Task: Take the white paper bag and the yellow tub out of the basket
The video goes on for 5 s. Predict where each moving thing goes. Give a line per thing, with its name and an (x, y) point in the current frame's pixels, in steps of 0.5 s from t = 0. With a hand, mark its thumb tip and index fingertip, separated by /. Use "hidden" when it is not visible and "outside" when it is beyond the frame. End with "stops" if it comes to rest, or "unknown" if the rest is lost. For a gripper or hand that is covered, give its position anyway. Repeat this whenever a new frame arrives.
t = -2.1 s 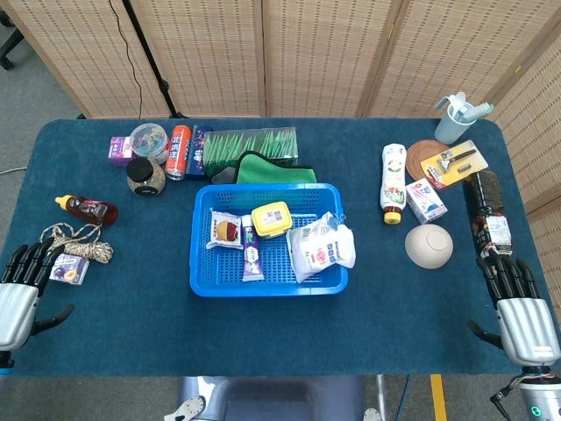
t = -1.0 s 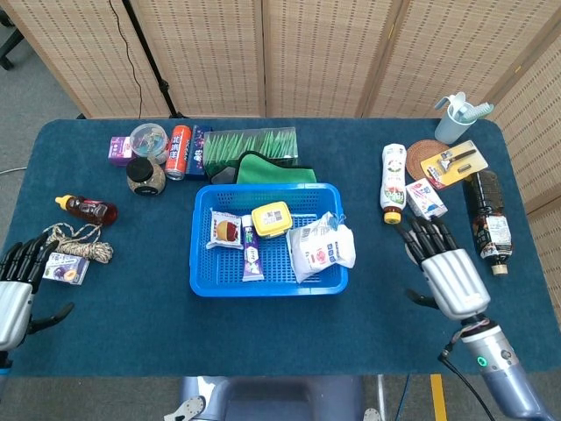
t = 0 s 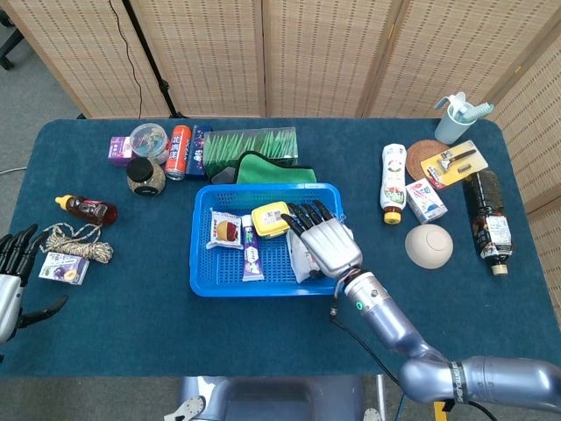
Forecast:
white paper bag: (321, 247) (321, 247) (321, 247) (320, 248) (318, 250) (311, 251) (314, 233) (362, 193) (396, 209) (387, 232) (387, 232)
yellow-lidded tub: (272, 220) (272, 220) (272, 220) (272, 220) (271, 220) (268, 219) (264, 220) (271, 232) stops
left robot hand: (67, 296)/(47, 232) (63, 296)/(43, 231) (61, 297)/(41, 231) (60, 297)/(40, 232) (61, 298)/(41, 232) (62, 299)/(42, 233) (63, 300)/(44, 235) (65, 302)/(48, 236) (70, 303)/(55, 239) stops
right robot hand: (311, 274)/(282, 215) (306, 266)/(282, 213) (307, 261)/(295, 219) (306, 261)/(295, 224) (304, 259)/(295, 229) (300, 257)/(289, 227) (309, 244)/(298, 206) (363, 206)/(356, 164) (407, 218)/(402, 174) (392, 232)/(385, 171) (328, 250)/(309, 189)

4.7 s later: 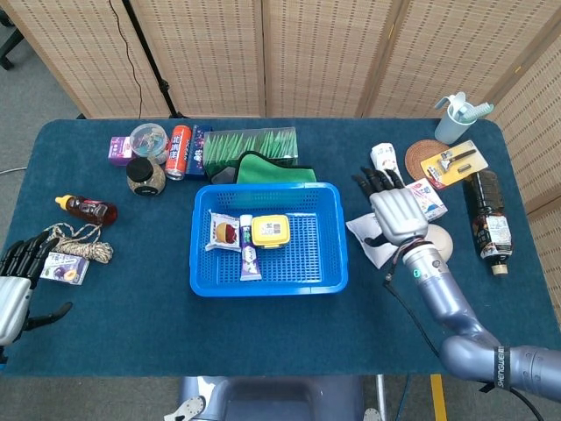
yellow-lidded tub: (271, 232) (271, 232) (271, 232) (271, 232) (270, 234) (295, 216) (373, 199) (391, 250) (401, 267) (407, 277) (406, 275)
right robot hand: (366, 240)/(354, 177) (303, 256)/(278, 197) (288, 257)/(265, 206) (283, 253)/(263, 211) (280, 253)/(262, 214) (302, 236)/(289, 193) (379, 223)/(368, 173) (399, 272)/(382, 225) (410, 288)/(393, 242) (415, 294)/(396, 251) (415, 283)/(396, 244)

